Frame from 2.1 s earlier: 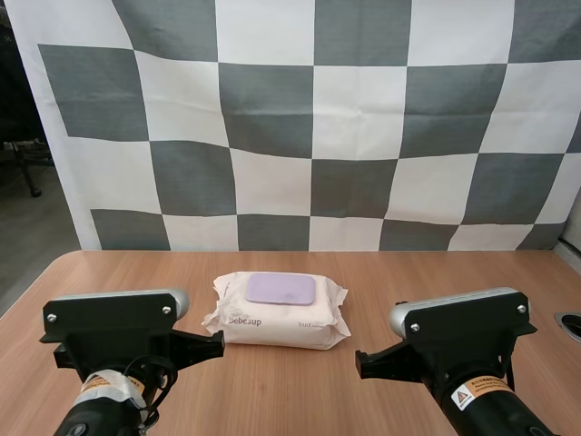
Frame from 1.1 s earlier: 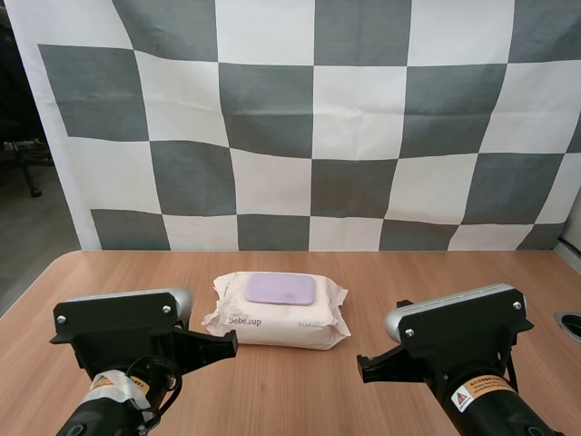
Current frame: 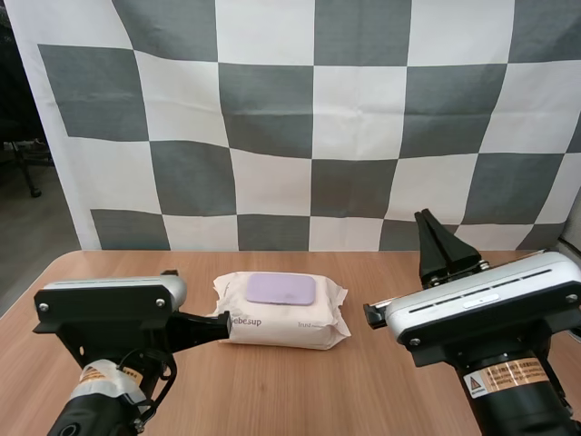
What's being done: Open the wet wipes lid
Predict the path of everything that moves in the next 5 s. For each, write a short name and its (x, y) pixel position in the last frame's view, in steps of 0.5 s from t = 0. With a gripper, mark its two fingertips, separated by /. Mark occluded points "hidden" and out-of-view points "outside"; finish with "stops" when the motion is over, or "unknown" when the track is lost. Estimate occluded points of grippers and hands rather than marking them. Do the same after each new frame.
robot's left gripper: (174, 280)/(174, 280) (158, 214)/(158, 214) (146, 165)/(146, 165) (60, 35)/(60, 35) (136, 3)/(136, 3) (57, 76)/(57, 76) outside (28, 365)/(28, 365) (165, 292)/(165, 292) (248, 263)/(248, 263) (224, 228)/(224, 228)
robot's right gripper: (425, 218)/(425, 218) (463, 162)/(463, 162) (512, 146)/(512, 146) outside outside (469, 77)/(469, 77) (470, 219)/(470, 219) (426, 223)/(426, 223) (396, 238)/(396, 238) (395, 239)/(395, 239) (395, 233)/(395, 233)

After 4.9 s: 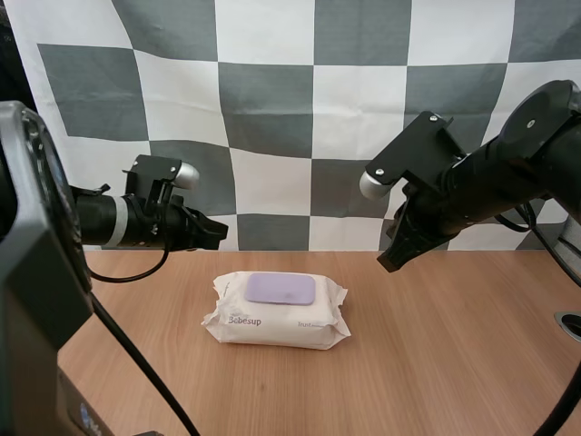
wet wipes pack with purple lid: (277, 310) (277, 310) (277, 310) (277, 310) (277, 310) (277, 310) (277, 310) (277, 310) (276, 310) (292, 317) (302, 327)
robot's left gripper: (227, 234)/(227, 234) (229, 258)/(229, 258) (218, 303)/(218, 303) (206, 315)/(223, 324) (208, 307)/(236, 323) (213, 295)/(241, 314) (206, 310)/(234, 331) (217, 300)/(244, 322) (234, 324)/(238, 328) (256, 339)/(257, 340) (268, 355)/(269, 356)
robot's right gripper: (396, 234)/(396, 234) (389, 228)/(389, 228) (389, 239)/(389, 239) (389, 240)/(389, 240) (384, 246)/(394, 235) (384, 245)/(395, 235) (385, 239)/(396, 228) (385, 240)/(396, 229) (383, 245)/(394, 234) (380, 248)/(390, 238) (359, 290)/(365, 278)

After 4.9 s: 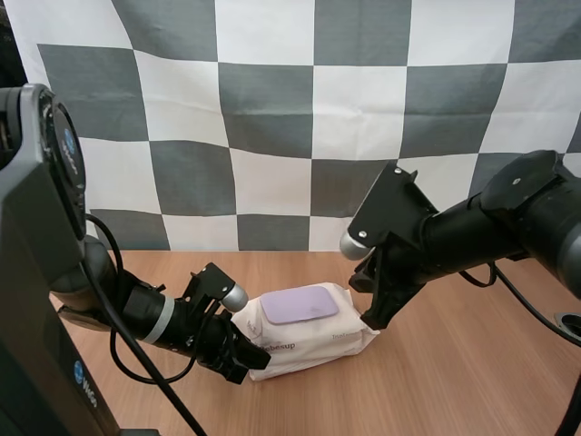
wet wipes pack with purple lid: (301, 328) (305, 323) (310, 330) (311, 334) (311, 338) (311, 339) (310, 336) (305, 333) (301, 341) (301, 349) (304, 347)
robot's left gripper: (266, 360)/(267, 361) (278, 344)/(279, 345) (279, 355)/(279, 356) (278, 362)/(278, 362) (277, 364)/(278, 365) (277, 365)/(278, 365) (277, 366)/(277, 366) (276, 371)/(276, 372) (272, 384)/(272, 385) (267, 398)/(268, 399) (267, 391)/(267, 392)
robot's right gripper: (357, 284)/(364, 272) (353, 300)/(362, 281) (321, 322)/(329, 302) (336, 330)/(338, 307) (324, 326)/(326, 303) (321, 334)/(324, 312) (317, 326)/(321, 307) (318, 315)/(319, 311) (314, 275)/(314, 274) (288, 264)/(288, 264) (295, 263)/(296, 263)

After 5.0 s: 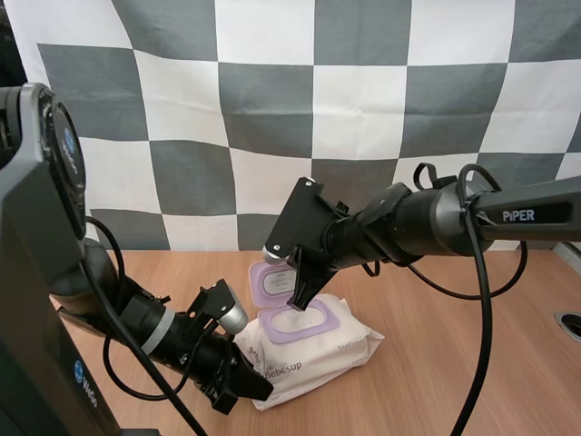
wet wipes pack with purple lid: (304, 347) (302, 340) (300, 333) stops
robot's left gripper: (267, 391)/(267, 392) (237, 350)/(262, 370) (195, 191)/(232, 208) (203, 144)/(254, 153) (192, 140)/(246, 155) (185, 103)/(257, 130) (206, 246)/(264, 267) (225, 298)/(276, 321) (142, 265)/(203, 267) (107, 261)/(172, 264) (142, 302)/(199, 308)
robot's right gripper: (295, 263)/(296, 263) (299, 253)/(317, 226) (364, 143)/(401, 120) (471, 113)/(506, 114) (488, 123)/(488, 123) (535, 212)/(535, 212) (551, 275)/(552, 275) (541, 292)/(541, 292) (529, 287)/(529, 287) (427, 260)/(427, 260) (373, 261)/(373, 261)

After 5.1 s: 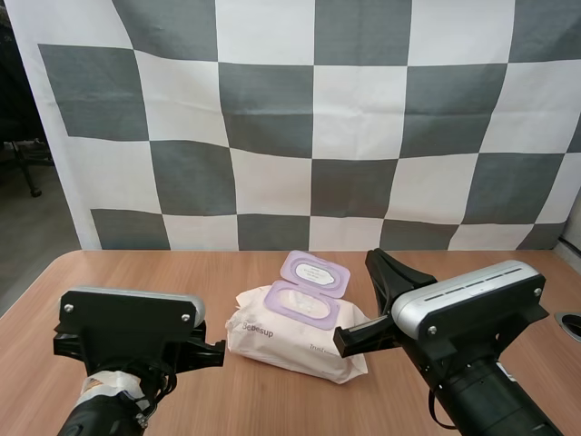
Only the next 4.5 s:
robot's left gripper: (137, 304)/(195, 309) (119, 315)/(178, 308) (140, 309)/(196, 306) (139, 310)/(196, 307) (140, 310)/(197, 308) (140, 310)/(197, 308) (141, 310)/(195, 309) (159, 317)/(159, 317) (159, 317)/(159, 317) (159, 313)/(160, 313)
robot's right gripper: (373, 261)/(373, 261) (429, 260)/(430, 260) (411, 260)/(412, 260) (440, 248)/(440, 248) (394, 285)/(394, 285) (403, 312)/(403, 312) stops

